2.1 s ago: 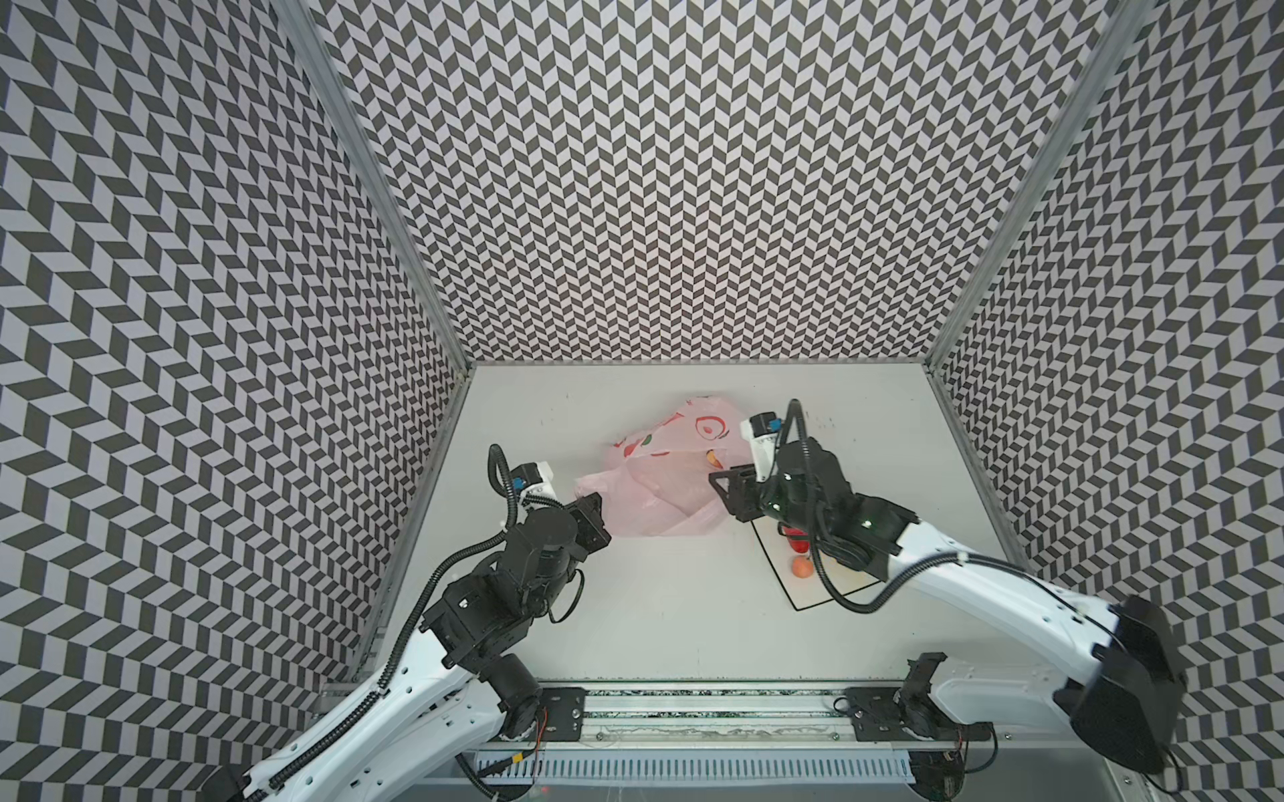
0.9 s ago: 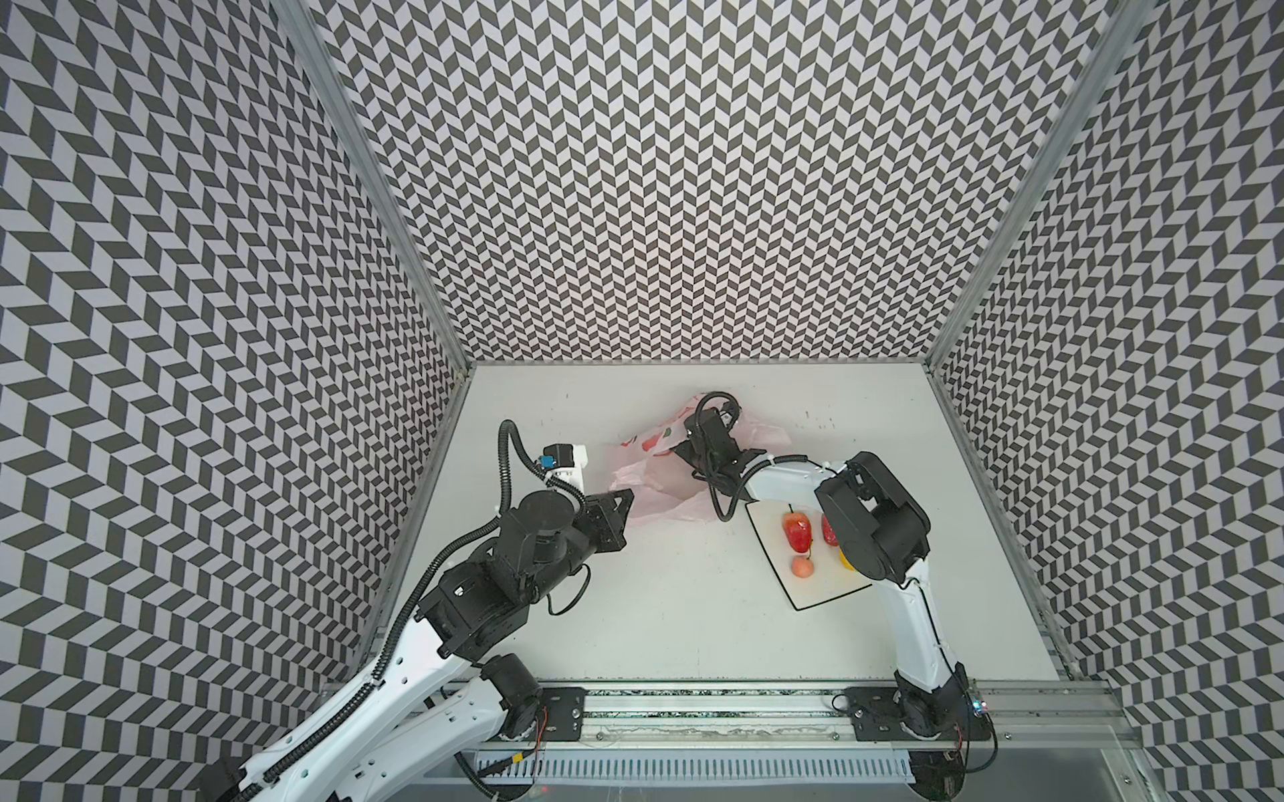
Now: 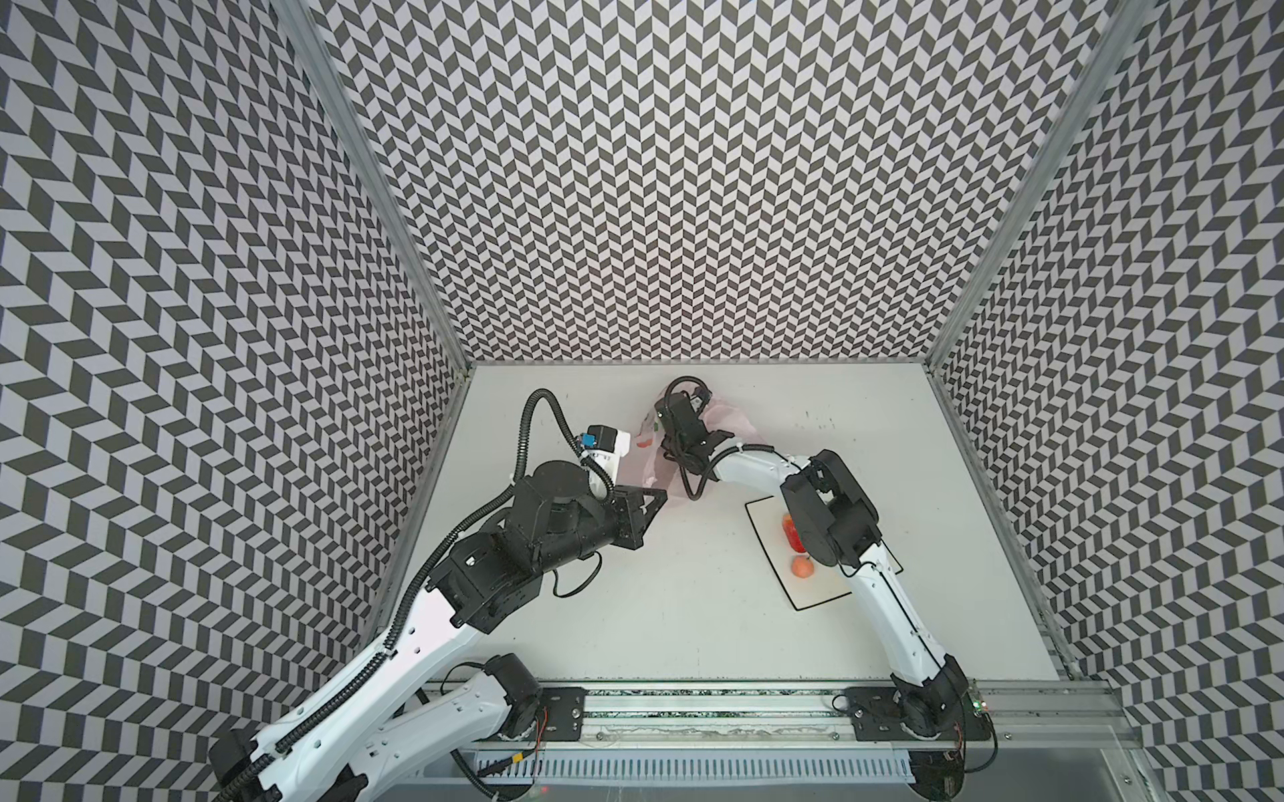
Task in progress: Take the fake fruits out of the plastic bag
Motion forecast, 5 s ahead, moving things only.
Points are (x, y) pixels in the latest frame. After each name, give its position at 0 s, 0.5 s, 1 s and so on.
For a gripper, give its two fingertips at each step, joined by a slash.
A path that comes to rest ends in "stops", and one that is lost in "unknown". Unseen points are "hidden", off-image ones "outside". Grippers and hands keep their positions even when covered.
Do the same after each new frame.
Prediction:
yellow pear: hidden (678, 463) (672, 469) (702, 495) (764, 544) (831, 547) (828, 562) stops
robot's left gripper: (666, 496)/(668, 497) (635, 490)/(636, 489) (620, 488)/(622, 487) stops
robot's right gripper: (654, 414)/(670, 428) (664, 441)/(681, 451) (661, 457)/(679, 462) (691, 495)/(709, 491) (753, 548)/(774, 540) (819, 544)/(846, 549) (815, 553)/(846, 559) (812, 529)/(850, 537) (746, 474)/(770, 475) (694, 465)/(716, 463) (681, 450)/(707, 447)

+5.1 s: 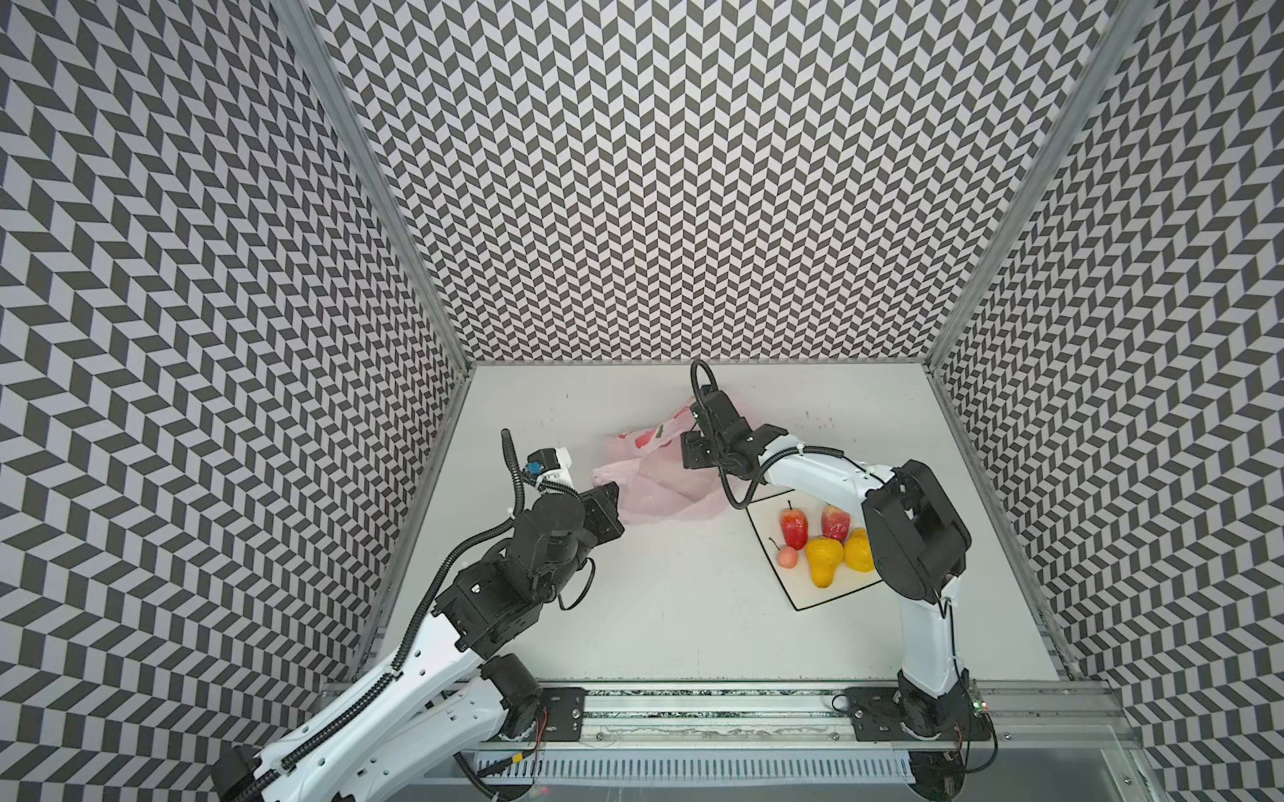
red-yellow apple: hidden hidden hidden hidden hidden hidden hidden (673, 453) (672, 488) stops
robot's left gripper: (615, 486)/(616, 486) (608, 492)/(610, 491) (605, 499)/(607, 498) (612, 512)/(613, 511) stops
robot's right gripper: (684, 446)/(714, 442) (700, 442)/(737, 440) (710, 446)/(717, 445) (673, 451)/(674, 451) (692, 424)/(732, 414) (725, 412)/(760, 414) (709, 408)/(710, 408) (715, 416)/(716, 416) (733, 405)/(761, 403) (675, 475)/(692, 455) (668, 497)/(687, 477)

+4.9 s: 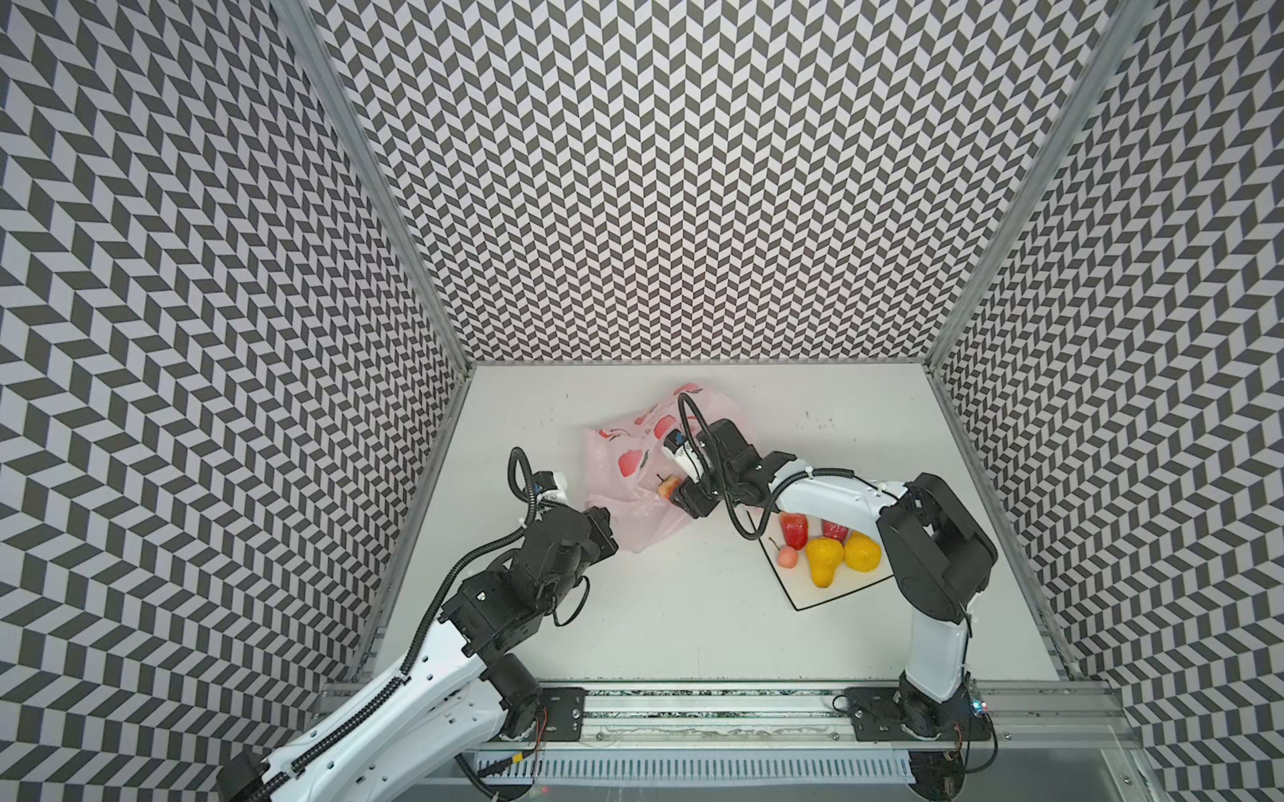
red-yellow apple: (672, 489) (668, 487) (656, 477) (650, 469) (655, 486) (648, 483) (648, 478) (656, 470) (706, 495) (783, 487) (804, 494)
robot's left gripper: (606, 513)/(607, 512) (602, 511)/(604, 510) (602, 511)/(603, 510) (590, 514)/(591, 513) (570, 524)/(572, 523) stops
robot's right gripper: (671, 500)/(689, 480) (663, 503)/(682, 484) (650, 490)/(665, 477) (643, 480)/(657, 468) (650, 500)/(665, 491) (641, 491)/(664, 480) (638, 484)/(655, 477) (632, 463)/(648, 453) (680, 524)/(693, 511) (791, 478)/(813, 479) (799, 488)/(821, 492)

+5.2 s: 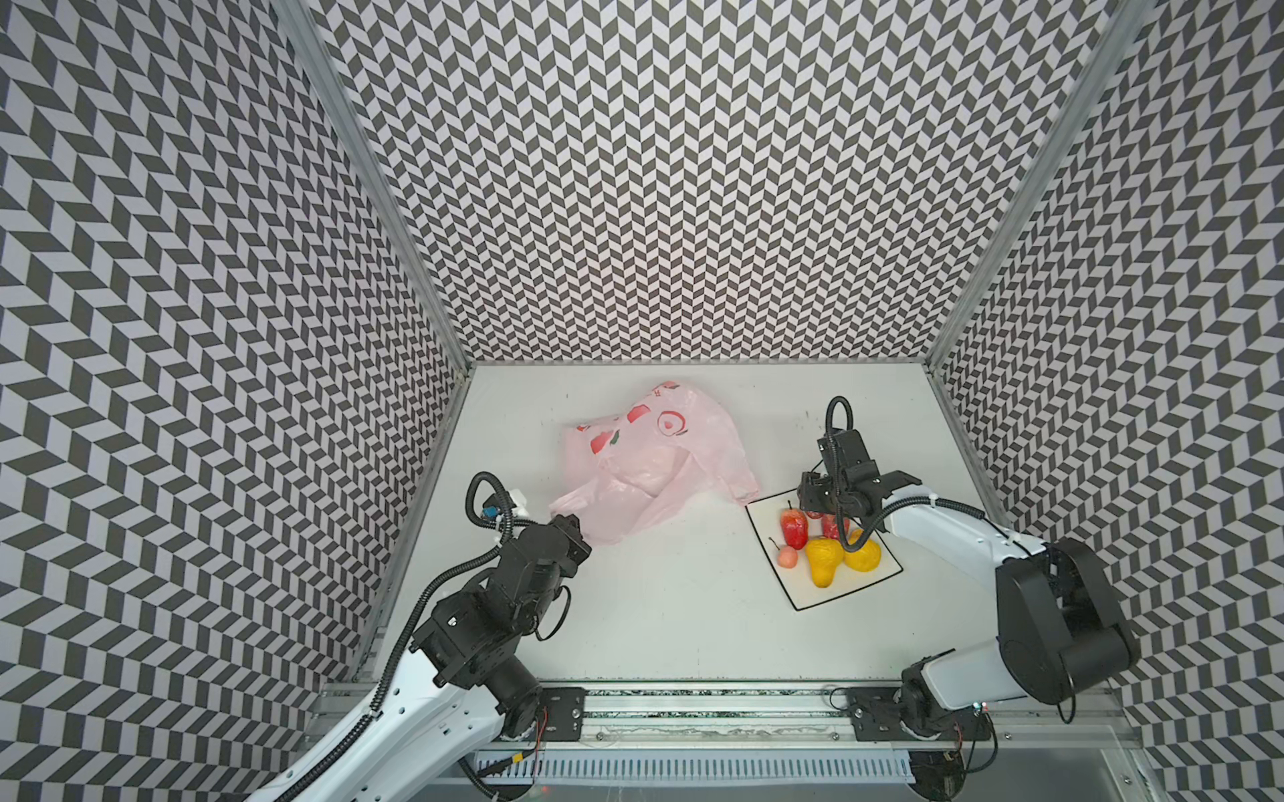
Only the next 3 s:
robot's left gripper: (575, 520)/(577, 518) (581, 519)/(582, 518) (585, 529)/(623, 505) (498, 502)/(550, 471) (452, 476)/(501, 442) (491, 486)/(541, 471) (511, 464)/(561, 460)
robot's right gripper: (801, 491)/(825, 495) (801, 497)/(833, 501) (845, 444)/(880, 454) (886, 435)/(935, 462) (885, 450)/(934, 472) (853, 469)/(902, 475) (856, 457)/(906, 461)

